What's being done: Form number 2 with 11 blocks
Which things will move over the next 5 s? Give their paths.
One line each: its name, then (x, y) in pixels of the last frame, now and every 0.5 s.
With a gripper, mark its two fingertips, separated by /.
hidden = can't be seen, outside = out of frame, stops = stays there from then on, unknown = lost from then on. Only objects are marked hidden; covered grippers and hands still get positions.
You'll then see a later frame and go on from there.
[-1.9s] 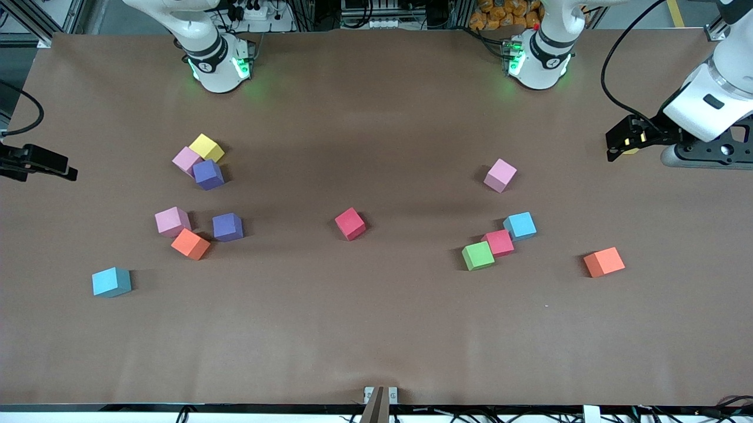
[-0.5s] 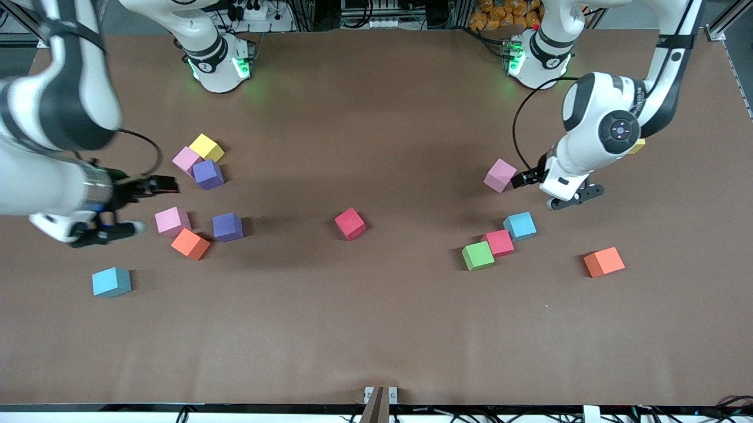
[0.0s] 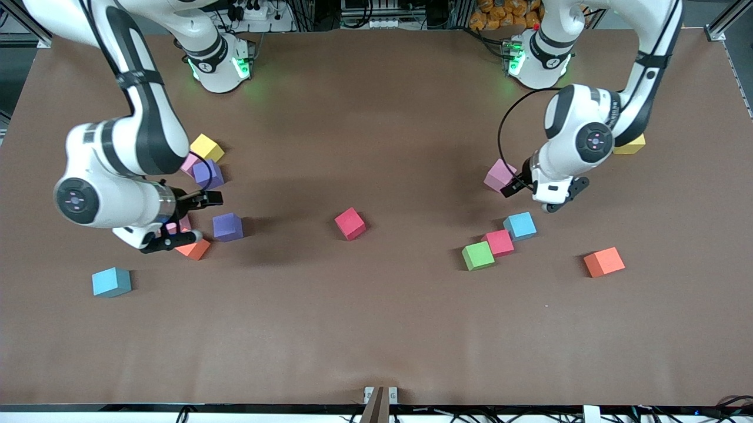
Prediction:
pink cube: (500, 175) (500, 175) (500, 175) (494, 177) (446, 165) (398, 141) (380, 128) (378, 122) stops
purple cube: (228, 227) (228, 227) (228, 227) (228, 227) (227, 229) (227, 232) (223, 229) (223, 221) (222, 213) (226, 201) (241, 185)
robot's left gripper: (506, 191)/(529, 172) (491, 183)/(511, 163) (490, 185)/(510, 164) (490, 182)/(503, 170) (441, 164)/(458, 159) (388, 135)/(406, 134) (369, 122)/(386, 122) (366, 115)/(383, 114) (366, 113)/(382, 112) (368, 114)/(384, 113) (374, 115)/(390, 114)
robot's right gripper: (187, 209)/(220, 201) (202, 216)/(232, 210) (208, 223)/(238, 217) (211, 227)/(240, 221) (214, 228)/(236, 223) (216, 231)/(234, 227) (212, 229)/(231, 222) (208, 223)/(226, 216) (212, 211)/(230, 202) (208, 198)/(227, 189) (231, 180)/(249, 168)

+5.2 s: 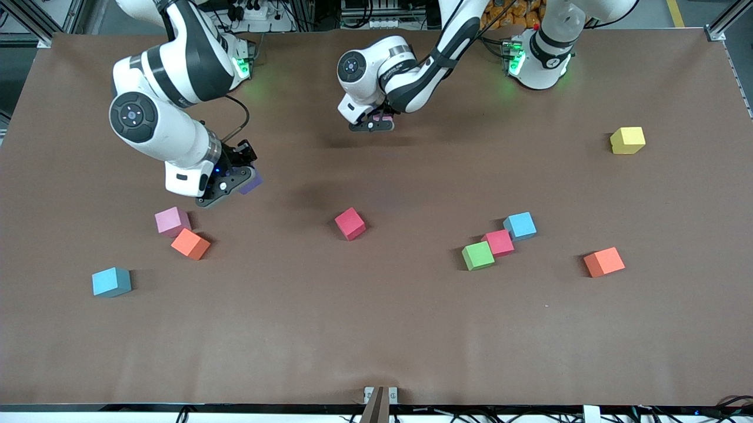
purple cube: (246, 180) (250, 177) (259, 173) (285, 163) (323, 145) (345, 133) (357, 122) (362, 120) stops
robot's left gripper: (374, 115)/(391, 114) (370, 119)/(396, 119) (357, 117)/(388, 116) (410, 167)/(442, 155) (479, 213)/(510, 198) (517, 231)/(551, 225) (515, 238)/(547, 233) (515, 235)/(546, 229) (512, 232)/(543, 227) (510, 231)/(539, 226) (514, 227)/(532, 224)
robot's right gripper: (233, 179)/(250, 167) (237, 175)/(255, 163) (244, 172)/(261, 160) (271, 166)/(286, 151) (313, 153)/(322, 136) (335, 137)/(341, 121) (349, 126)/(353, 111) (356, 127)/(359, 113) (360, 127)/(362, 113) (360, 128)/(364, 110) (361, 129)/(366, 105)

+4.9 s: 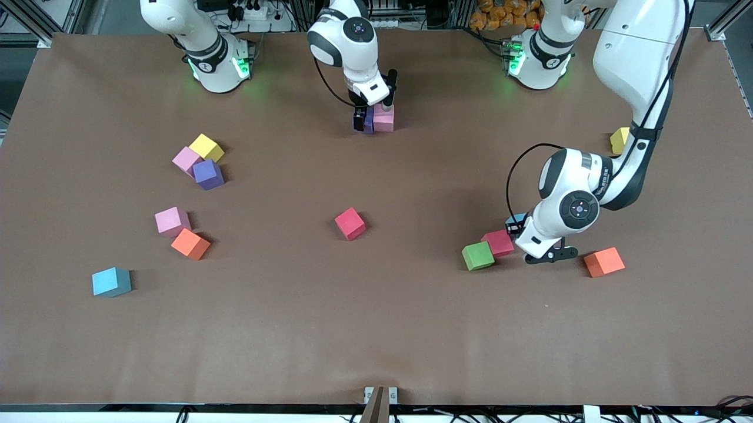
light blue cube: (520, 226) (513, 208) (469, 170) (450, 153) (436, 144) (422, 136) (410, 128) (406, 122) stops
robot's left gripper: (514, 230)/(532, 227) (507, 213)/(524, 208) (465, 179)/(479, 167) (456, 161)/(464, 146) (434, 150)/(438, 134) (423, 143)/(424, 127) (412, 135)/(411, 119) (408, 129)/(408, 113) stops
robot's right gripper: (361, 129)/(365, 106) (355, 132)/(360, 107) (326, 164)/(338, 138) (287, 203)/(307, 177) (297, 213)/(324, 193) (336, 223)/(362, 206) (335, 237)/(362, 220) (339, 235)/(363, 220) (344, 233)/(359, 223) (340, 232)/(355, 222) (326, 222)/(342, 212)

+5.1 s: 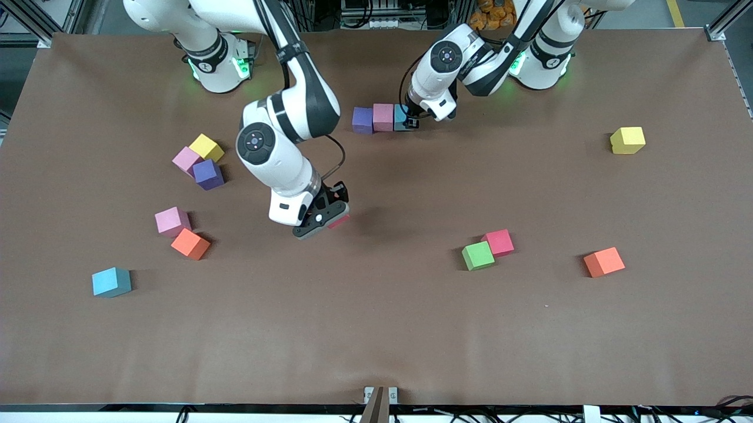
red cube: (335, 215) (321, 207) (323, 199) (335, 190) (350, 183) (363, 175) (376, 164) (384, 154) (395, 147) (398, 144) (399, 142)
robot's left gripper: (406, 124)/(406, 109) (406, 124)/(406, 109) (406, 127)/(407, 105) (405, 129)/(406, 103) (400, 125)/(403, 99) (410, 127)/(415, 101) (434, 150)/(445, 125) (461, 178)/(481, 157) (479, 195)/(508, 186) (486, 207)/(518, 211) (501, 218)/(533, 232)
robot's right gripper: (325, 221)/(342, 211) (310, 214)/(327, 204) (311, 204)/(329, 197) (322, 194)/(341, 188) (336, 189)/(355, 184) (350, 180)/(368, 177) (365, 168)/(382, 166) (376, 157)/(393, 156) (387, 149)/(403, 150) (391, 143)/(407, 145) (392, 141)/(407, 143)

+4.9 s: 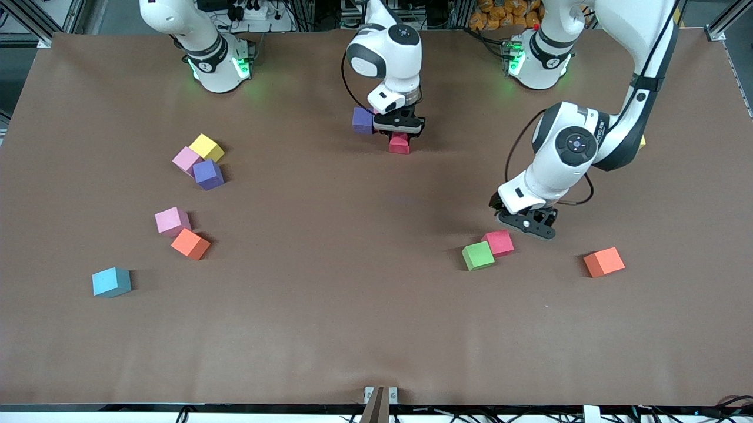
red cube: (498, 243) (498, 243) (498, 243) (498, 243) (498, 243) (496, 242) (492, 238) (468, 222) (434, 197) (420, 184) (412, 175)
robot's left gripper: (498, 215)/(530, 227) (494, 222)/(520, 245) (499, 224)/(517, 252) (492, 226)/(507, 255) (491, 226)/(505, 255) (489, 230)/(499, 251) (488, 230)/(501, 246) (456, 207)/(475, 217) (414, 183)/(433, 186) (395, 175)/(415, 172) (393, 175)/(412, 172)
robot's right gripper: (392, 142)/(407, 144) (393, 141)/(409, 143) (387, 142)/(415, 145) (365, 167)/(397, 168) (286, 211)/(322, 203) (203, 246)/(235, 226) (174, 250)/(196, 225) (184, 255)/(201, 228) (177, 261)/(194, 234) (169, 261)/(187, 235) (170, 262)/(189, 237)

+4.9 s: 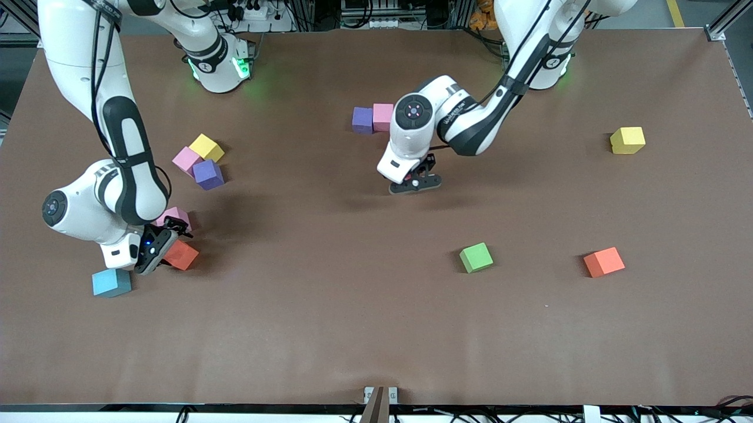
red cube: (414, 176) (407, 170) (402, 165) (402, 162) stops
orange cube: (180, 255) (187, 258) (201, 260) (232, 254) (254, 246) (269, 238) (278, 231) (282, 228) (284, 226) (284, 226) (296, 220)
robot's left gripper: (395, 177)/(415, 174) (393, 168)/(413, 167) (391, 162)/(410, 162) (392, 159)/(410, 159) (394, 157)/(412, 157) (394, 161)/(412, 161) (393, 161)/(411, 161) (393, 159)/(411, 159) (393, 158)/(411, 158) (386, 159)/(415, 159) (392, 170)/(423, 169)
robot's right gripper: (170, 262)/(189, 237) (175, 262)/(188, 245) (189, 267)/(203, 252) (223, 260)/(238, 246) (251, 246)/(267, 232) (258, 241)/(274, 227) (272, 231)/(287, 217) (275, 229)/(289, 214) (274, 228)/(288, 213) (274, 228)/(288, 213) (280, 226)/(293, 210)

